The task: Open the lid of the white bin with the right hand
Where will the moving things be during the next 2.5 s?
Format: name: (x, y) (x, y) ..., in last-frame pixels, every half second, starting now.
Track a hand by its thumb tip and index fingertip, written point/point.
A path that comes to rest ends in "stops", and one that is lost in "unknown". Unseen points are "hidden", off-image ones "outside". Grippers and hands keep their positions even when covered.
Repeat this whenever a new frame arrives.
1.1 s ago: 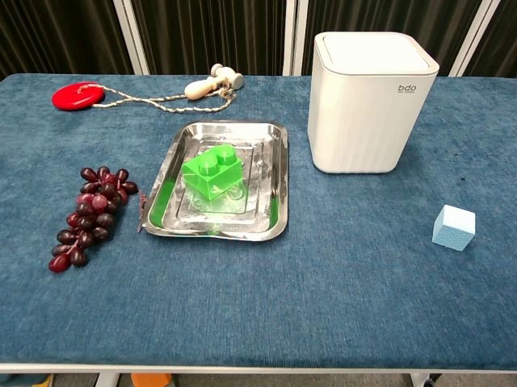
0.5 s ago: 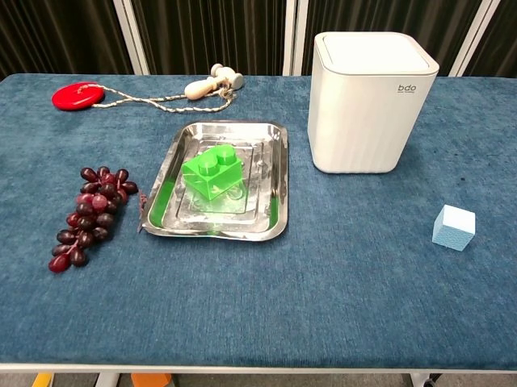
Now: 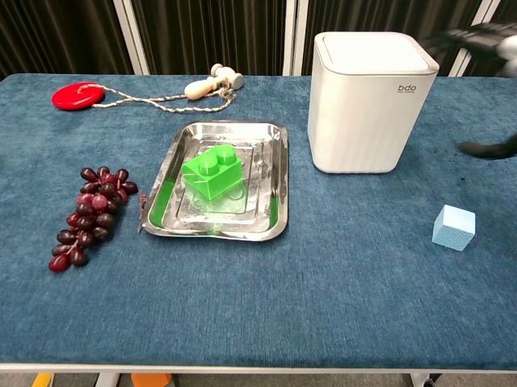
white bin with hinged lid: (368, 101) (366, 101) (365, 90) stops
light blue cube: (454, 227) (454, 227) (454, 227) (454, 227) (456, 219) (464, 178)
five-fingered robot hand: (459, 147)/(423, 44) (422, 159)/(385, 63) (433, 120)/(415, 7) (474, 135)/(482, 38) (479, 259)/(426, 187) (464, 202)/(441, 168)

